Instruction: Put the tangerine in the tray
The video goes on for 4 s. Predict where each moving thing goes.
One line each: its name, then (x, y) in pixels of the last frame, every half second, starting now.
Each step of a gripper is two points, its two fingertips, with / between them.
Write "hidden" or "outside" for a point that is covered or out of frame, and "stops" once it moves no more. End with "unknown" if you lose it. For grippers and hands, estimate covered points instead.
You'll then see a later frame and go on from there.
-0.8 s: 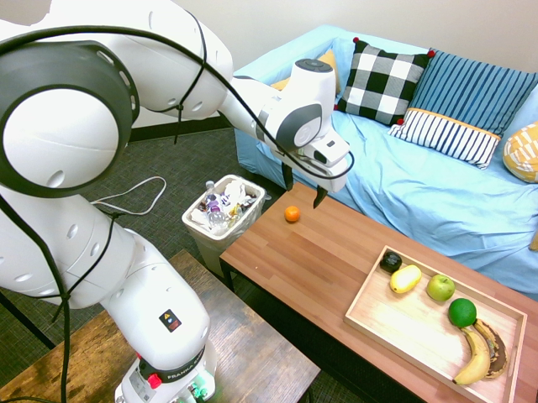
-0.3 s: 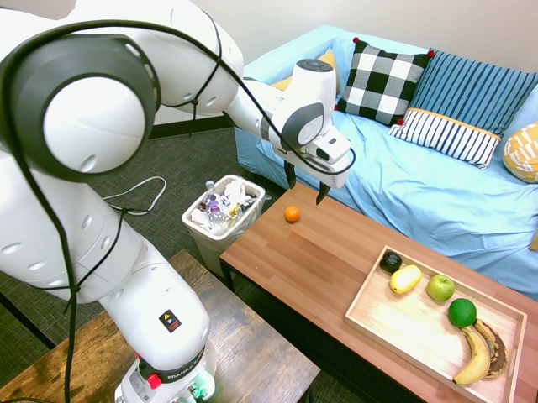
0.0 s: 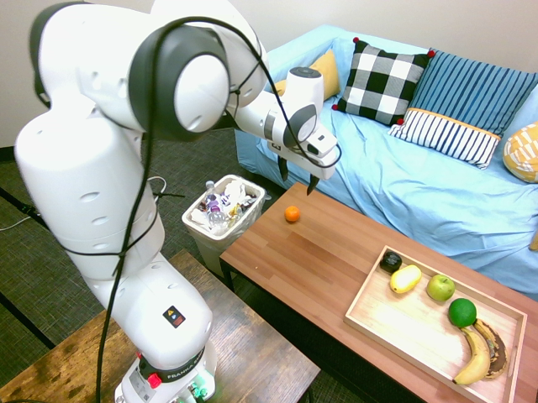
orange tangerine: (292, 214) (292, 214) (292, 214) (292, 214) (291, 213) (339, 230) (387, 247) (408, 284) (404, 314)
gripper: (308, 192)/(287, 179) (299, 208)/(281, 196) (301, 219)/(284, 208) (303, 218)/(286, 207) (298, 217)/(287, 209) (329, 209)/(321, 202) (399, 249)/(390, 239) (416, 287)/(407, 276) (408, 322)/(400, 310)

